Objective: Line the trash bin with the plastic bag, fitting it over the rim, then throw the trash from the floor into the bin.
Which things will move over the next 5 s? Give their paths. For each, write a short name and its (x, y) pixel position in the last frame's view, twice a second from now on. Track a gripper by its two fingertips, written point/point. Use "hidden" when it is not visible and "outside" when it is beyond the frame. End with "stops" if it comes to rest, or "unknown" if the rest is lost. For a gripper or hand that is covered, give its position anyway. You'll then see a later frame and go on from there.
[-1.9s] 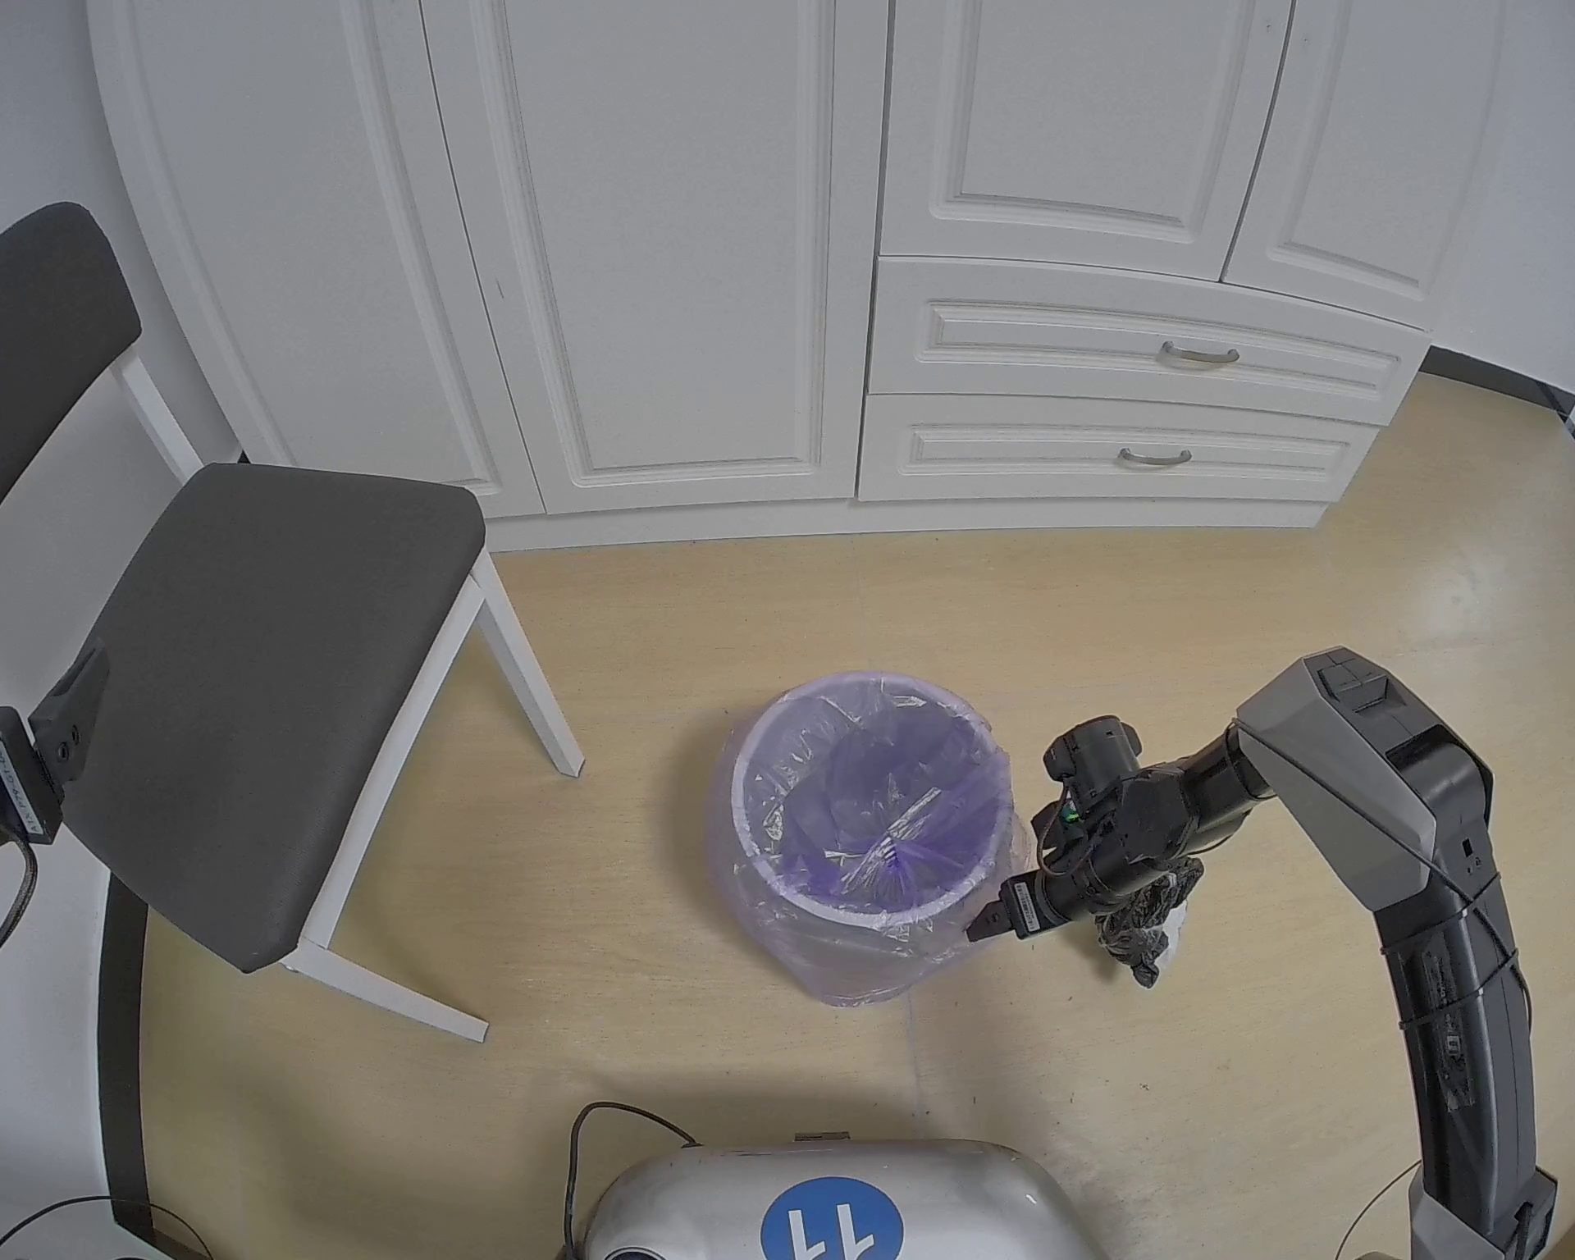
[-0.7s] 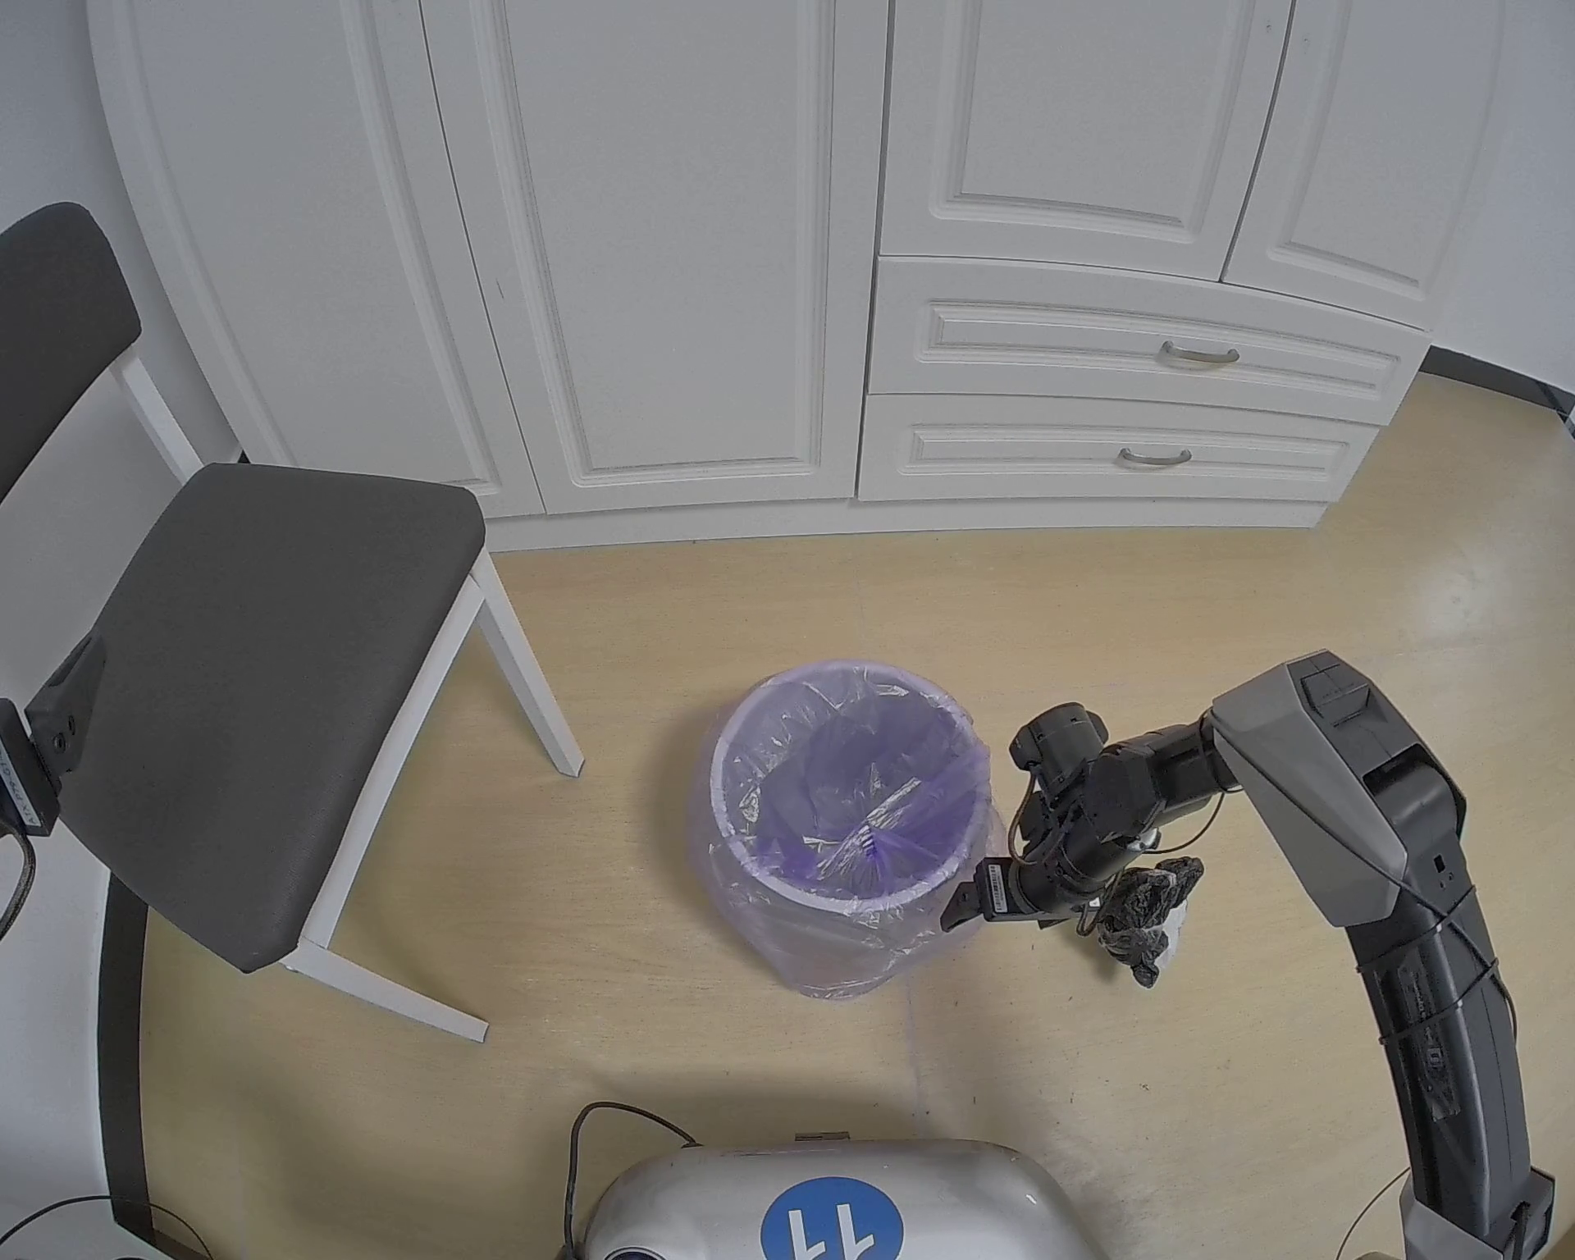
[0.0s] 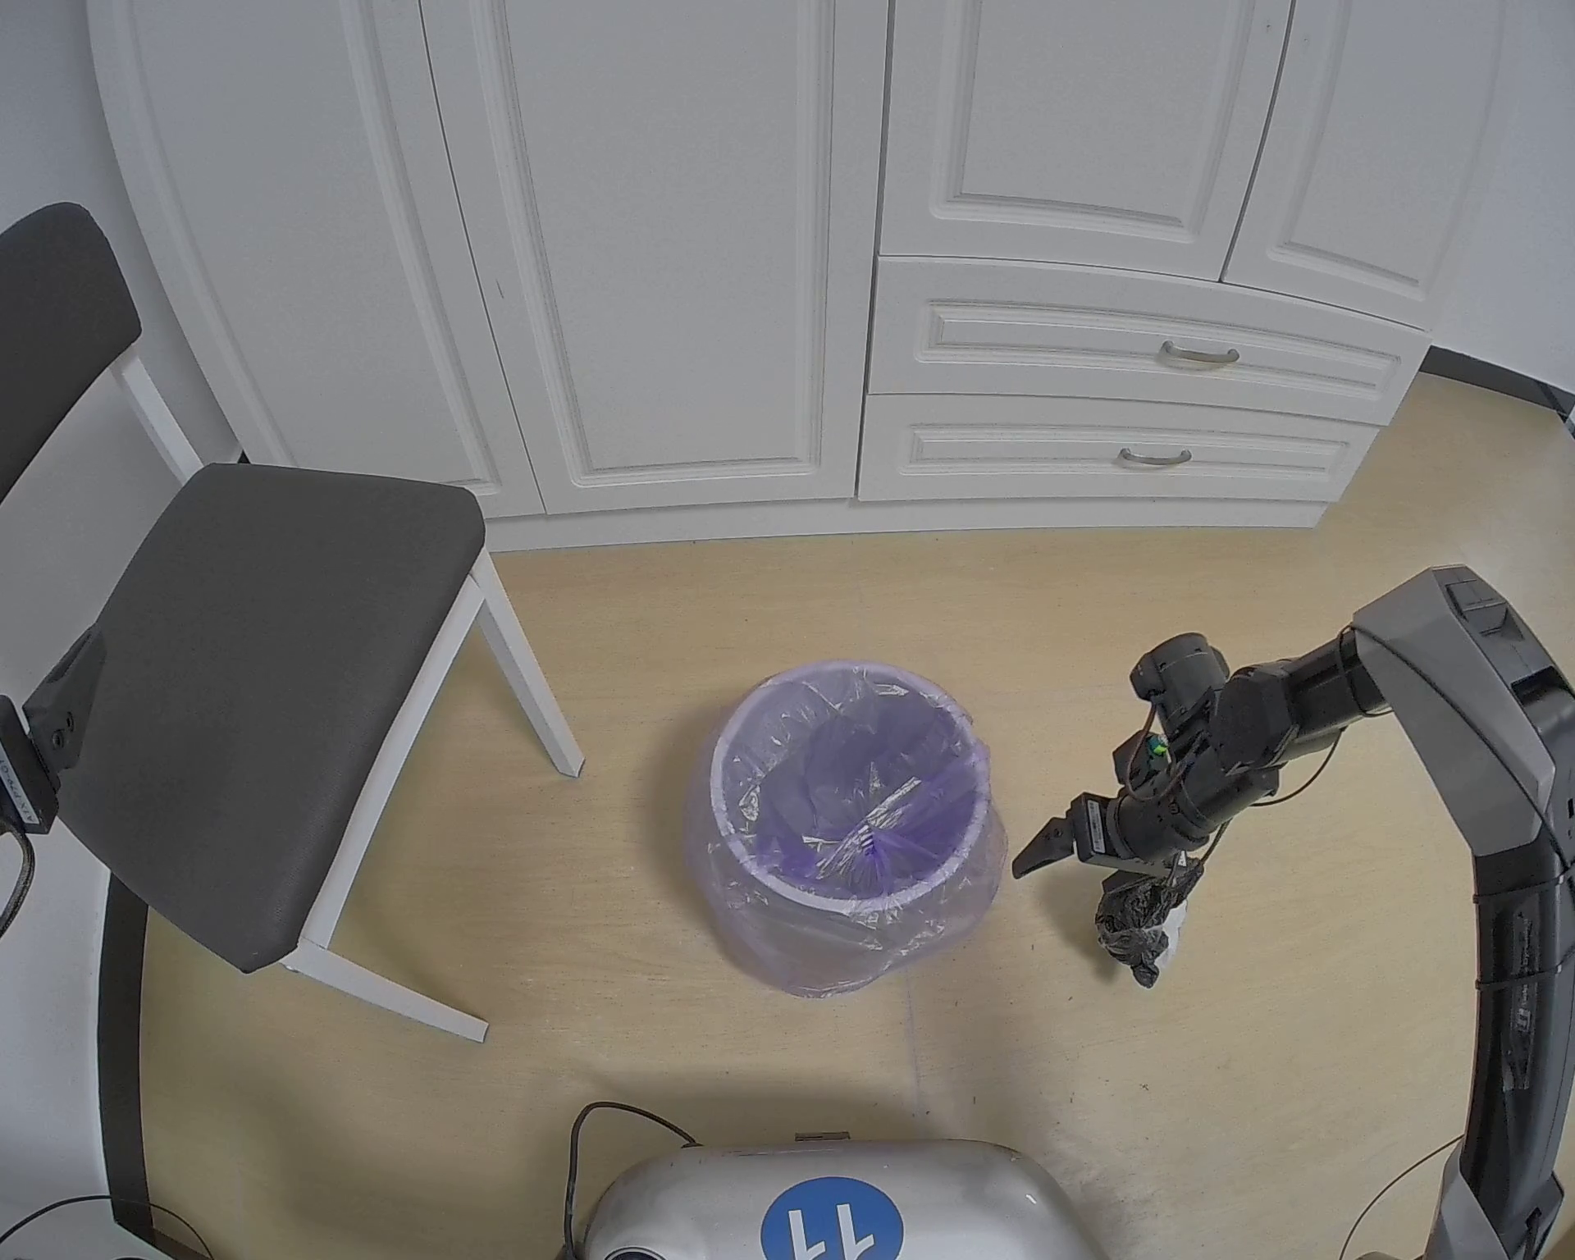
robot's left gripper: outside/(100, 646) (16, 674)/(141, 672) (44, 679)/(172, 680) (59, 675)/(189, 676) (56, 668)/(186, 668) (52, 658)/(180, 657) (51, 654)/(180, 653) (48, 649)/(177, 650) (49, 659)/(179, 666) (35, 650)/(161, 654) (35, 653)/(162, 656)
robot's right gripper: (1018, 874)/(1104, 887) (1049, 834)/(1136, 841) (1056, 828)/(1151, 824) (1111, 756)/(1213, 740) (1197, 719)/(1301, 703) (1281, 725)/(1382, 713) (1281, 754)/(1373, 770) (1286, 736)/(1374, 762) (1260, 780)/(1347, 800) (1239, 824)/(1321, 845) (1186, 861)/(1261, 883)

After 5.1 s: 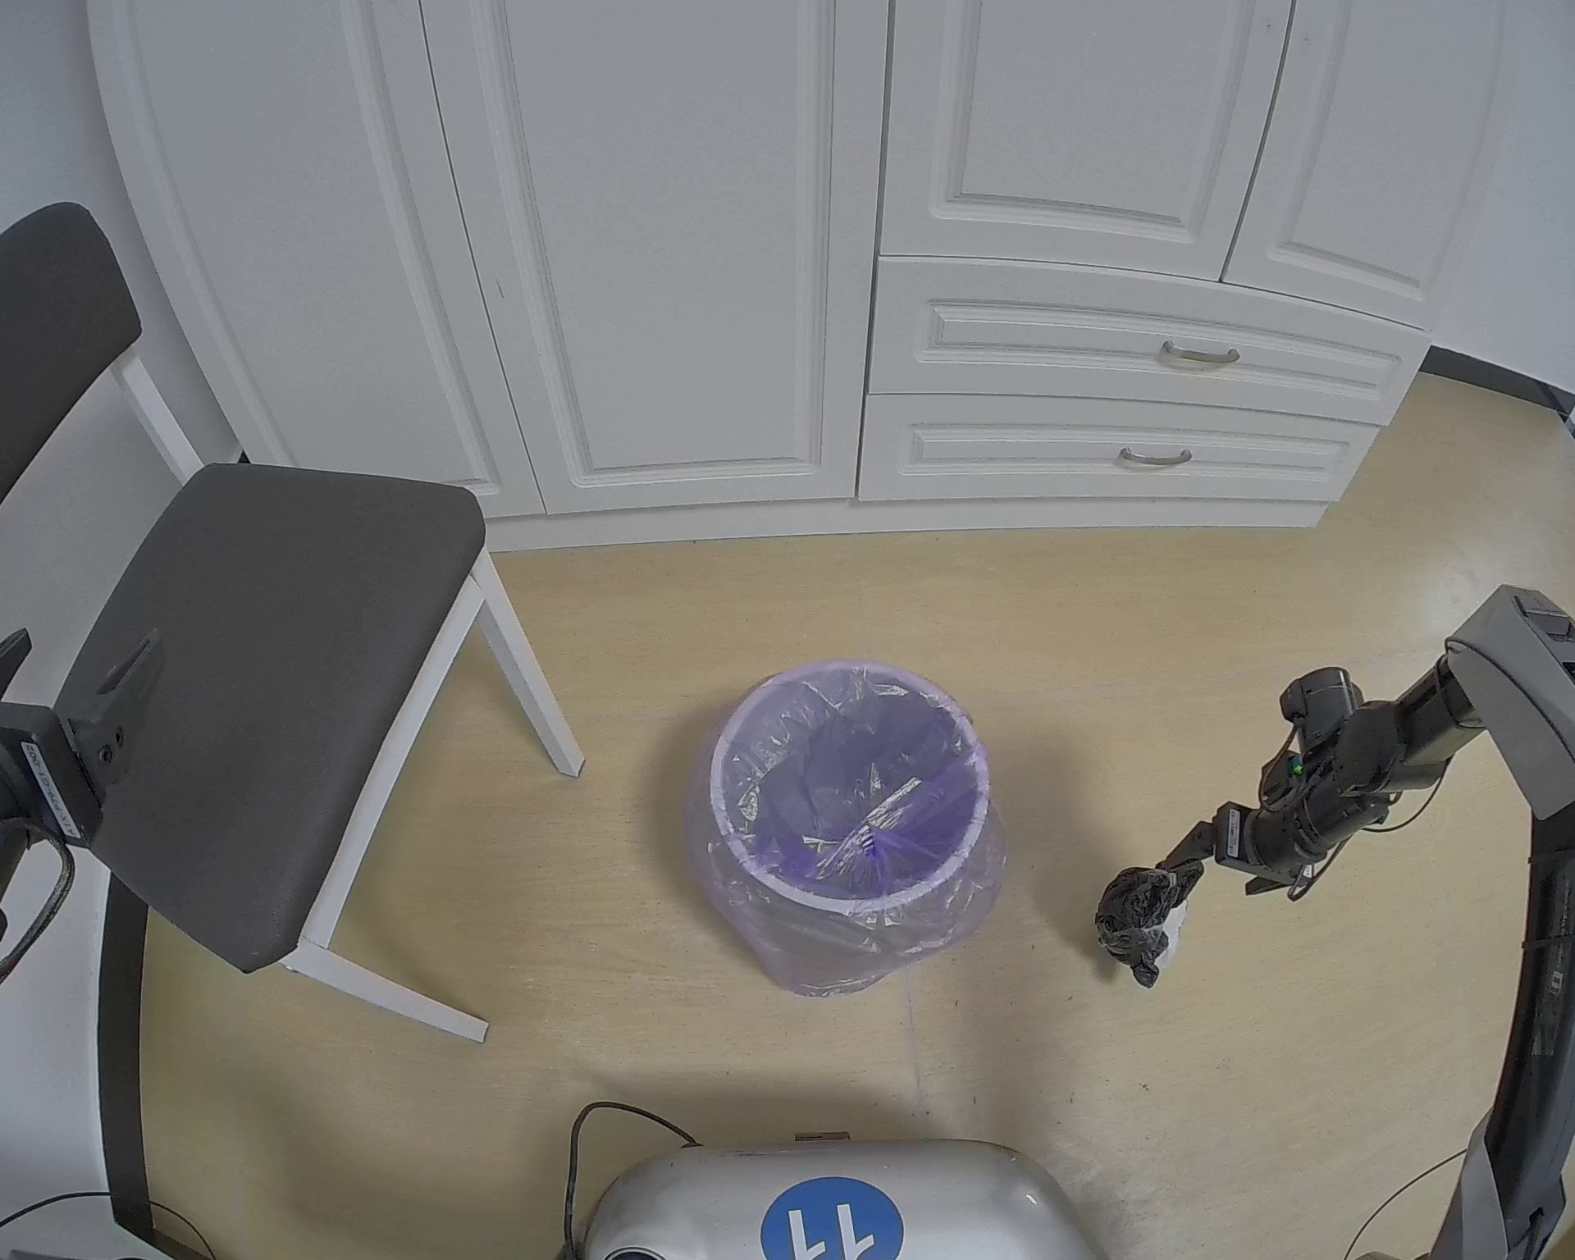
crumpled black and white plastic trash: (1144, 916) (1146, 914) (1146, 913) (1146, 914) (1145, 915) (1144, 916) (1142, 918) (1150, 916) (1142, 836) (1130, 736) (1037, 679)
robot's left gripper: (32, 648)/(158, 652) (24, 644)/(151, 651) (33, 655)/(162, 665) (39, 658)/(169, 670) (35, 657)/(165, 668) (39, 662)/(169, 674) (38, 660)/(169, 672) (38, 660)/(169, 673) (30, 654)/(159, 664) (4, 637)/(128, 639) outside/(113, 630)
robot's right gripper: (1172, 868)/(1248, 889) (1097, 867)/(1177, 883) (1110, 879)/(1192, 884) (1109, 860)/(1190, 871) (1129, 860)/(1209, 864) (1110, 906)/(1192, 899) (1104, 922)/(1186, 915) (1143, 922)/(1148, 921) (1146, 880)/(1151, 880) (1149, 735)/(1155, 735) (1050, 692)/(1058, 693)

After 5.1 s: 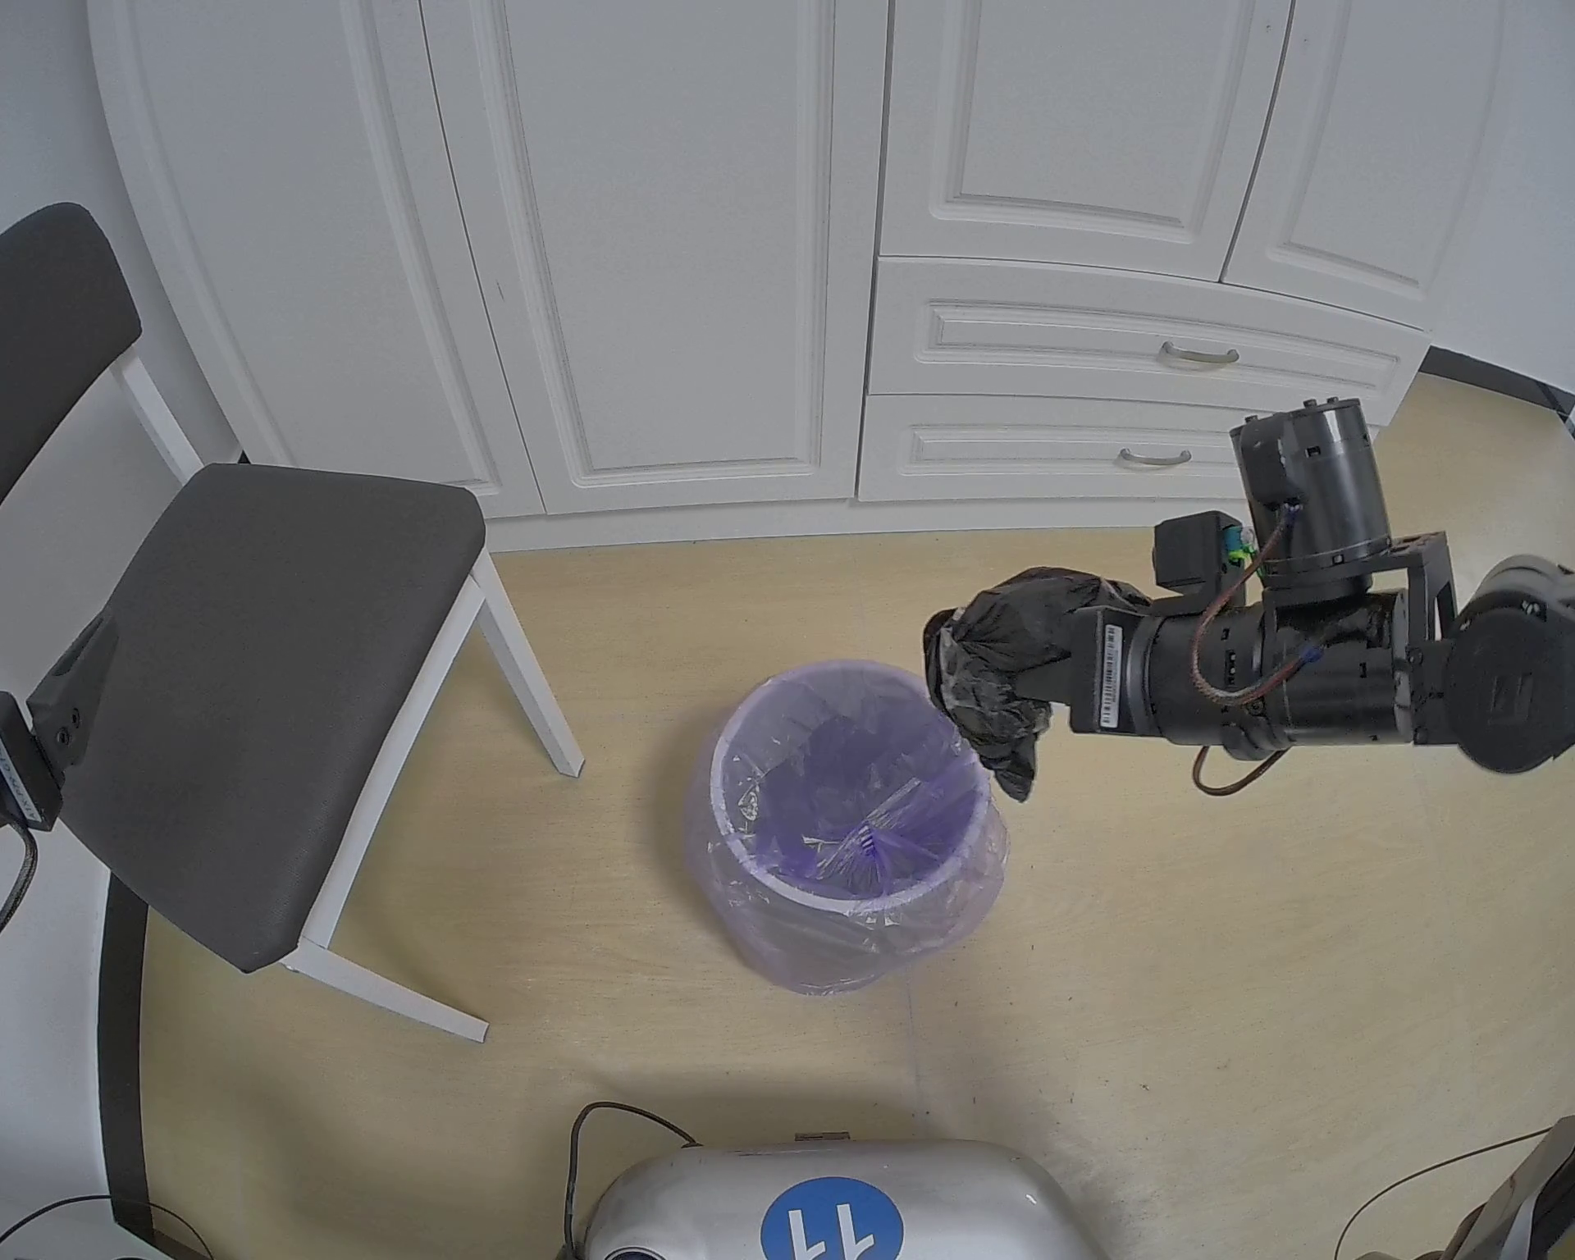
crumpled black and white plastic trash: (1014, 669) (861, 785) (834, 844) (827, 828) (820, 812) stops
robot's left gripper: outside/(111, 629) outside/(111, 629) outside/(113, 628) outside/(121, 637) outside/(120, 635) outside/(119, 634) outside/(114, 638) outside/(54, 630) outside outside outside
robot's right gripper: (1022, 686)/(1030, 687) (858, 798)/(866, 799) (831, 852)/(837, 853) (832, 826)/(838, 829) (815, 822)/(862, 850) (794, 806)/(882, 858) (852, 729)/(953, 768) (1168, 595)/(1266, 621) outside outside outside

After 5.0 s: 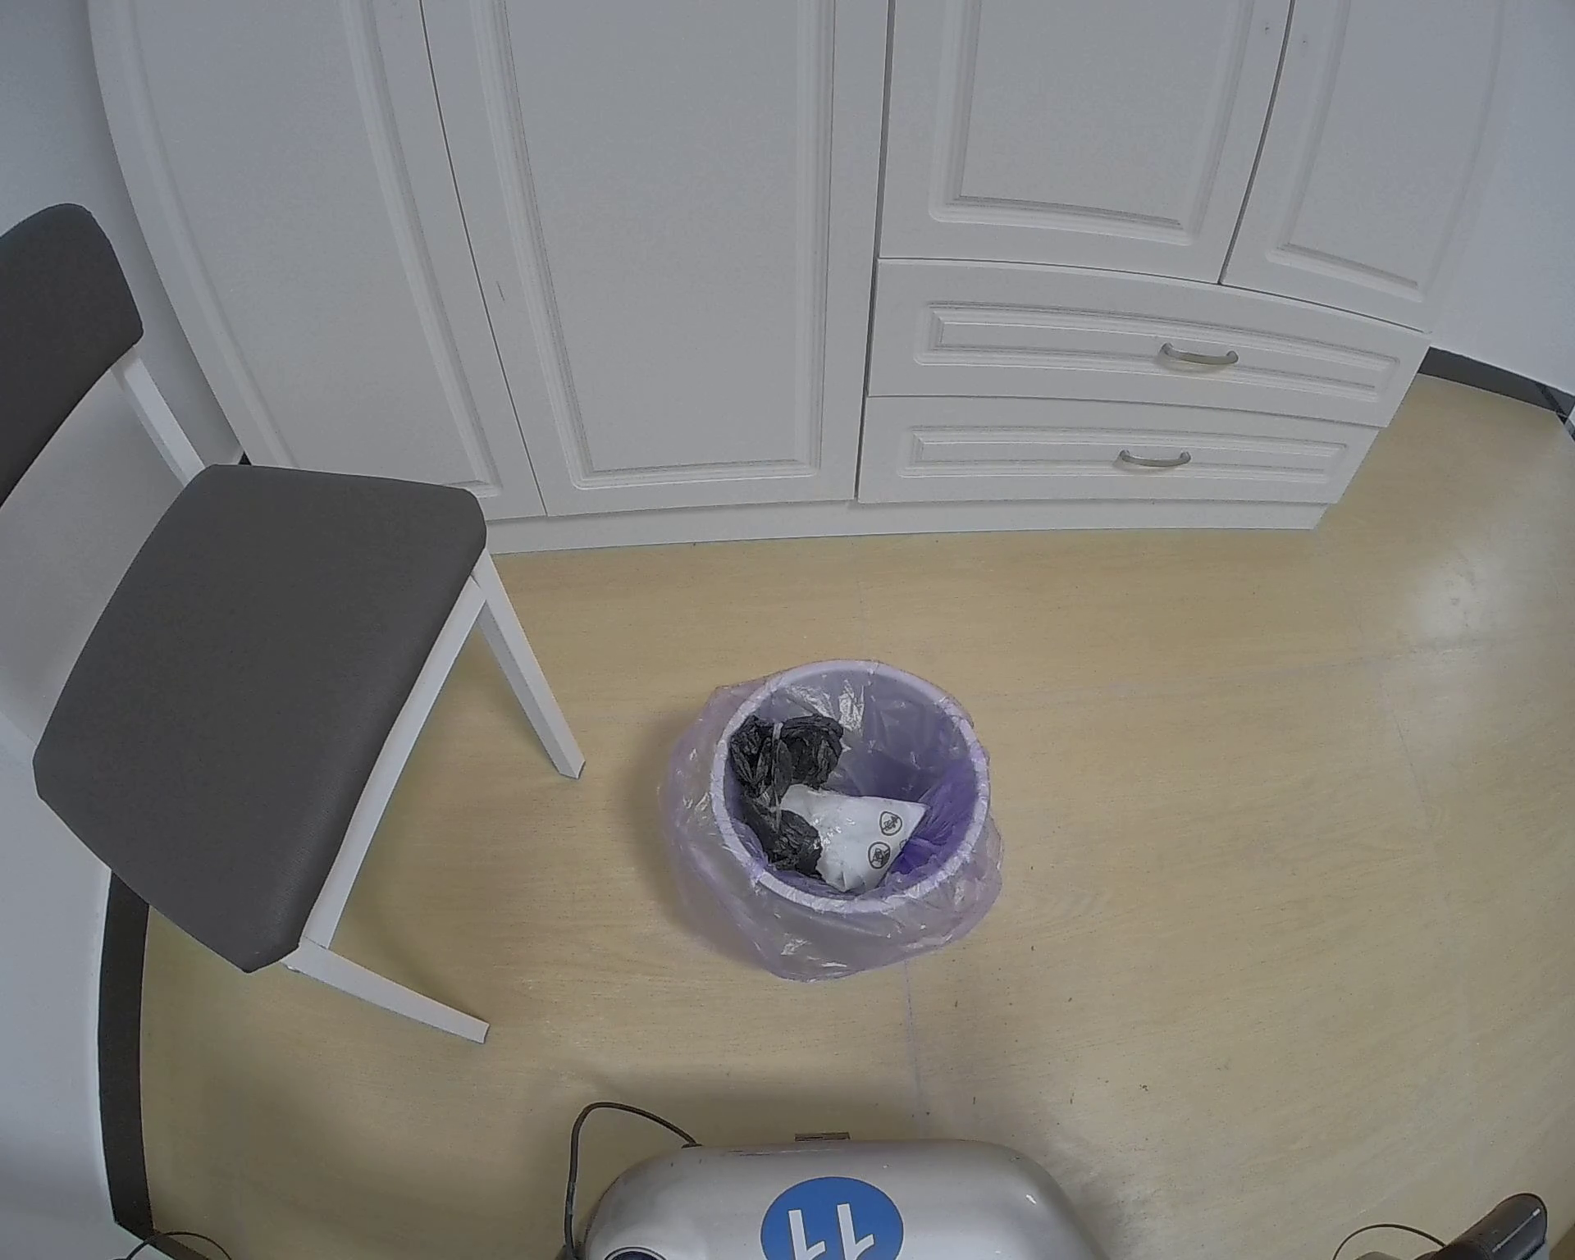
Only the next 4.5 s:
robot's left gripper: outside outside (11, 1055)/(118, 1077) (22, 1056)/(125, 1078) (69, 1060)/(183, 1117) stops
robot's right gripper: outside (1564, 975)/outside (1497, 1040)/outside (1483, 1054)/(1568, 1000) (1464, 1074)/(1549, 1018) stops

